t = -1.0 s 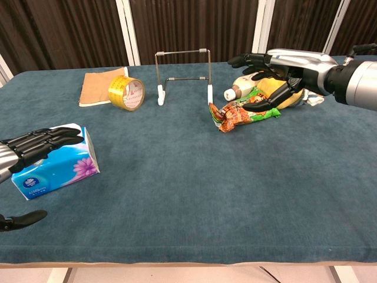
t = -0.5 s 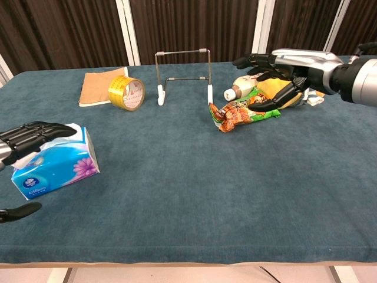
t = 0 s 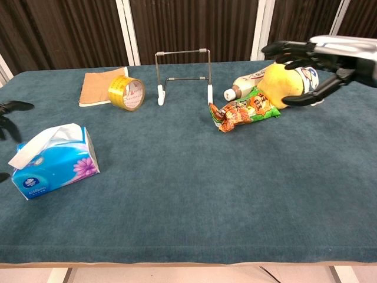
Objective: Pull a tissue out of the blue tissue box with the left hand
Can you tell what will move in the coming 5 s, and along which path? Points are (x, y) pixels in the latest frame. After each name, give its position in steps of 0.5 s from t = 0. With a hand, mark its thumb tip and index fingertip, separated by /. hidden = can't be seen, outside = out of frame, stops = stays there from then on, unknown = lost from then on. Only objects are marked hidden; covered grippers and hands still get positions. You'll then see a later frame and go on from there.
white tissue: (45, 141) (45, 141) (45, 141) (46, 141) (46, 141) (46, 141) (44, 139) (27, 123) (10, 102) (9, 122) (10, 141)
left robot hand: (9, 175)/(34, 106) (0, 171)/(8, 112) (12, 169)/(21, 131) (20, 171)/(28, 139) (24, 171)/(30, 144) (28, 165)/(25, 151) (28, 159)/(16, 159) outside outside outside outside
right robot hand: (282, 100)/(262, 50) (362, 127)/(329, 60) outside outside outside outside outside outside outside outside outside

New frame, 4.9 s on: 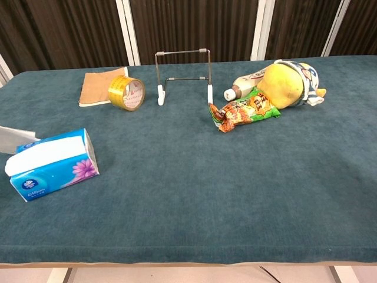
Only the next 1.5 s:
white tissue: (9, 140) (15, 145) (13, 151) (12, 154)

